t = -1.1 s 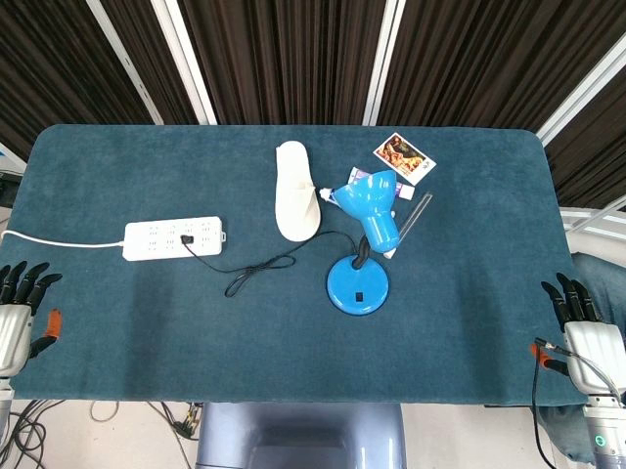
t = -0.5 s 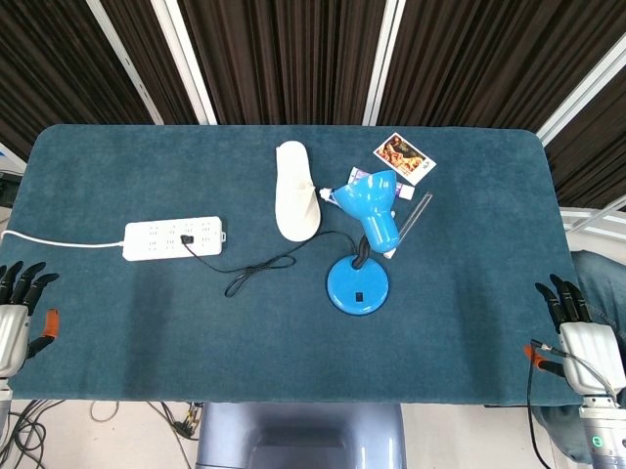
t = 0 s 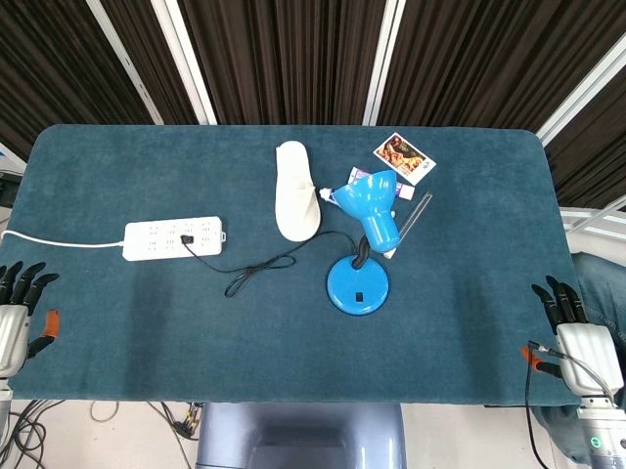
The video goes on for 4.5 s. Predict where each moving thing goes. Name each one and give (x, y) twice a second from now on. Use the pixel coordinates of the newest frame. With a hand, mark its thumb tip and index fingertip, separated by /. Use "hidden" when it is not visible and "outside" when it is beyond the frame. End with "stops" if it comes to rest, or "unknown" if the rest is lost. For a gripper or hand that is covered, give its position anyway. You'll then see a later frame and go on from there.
right robot hand: (523, 349)/(533, 286) (471, 362)/(463, 298) (405, 353)/(391, 293) (376, 355)/(359, 296) (371, 348)/(353, 293) (374, 350)/(357, 296) (376, 352)/(358, 297) (378, 348)/(362, 293) (412, 347)/(401, 287) (462, 357)/(452, 290)

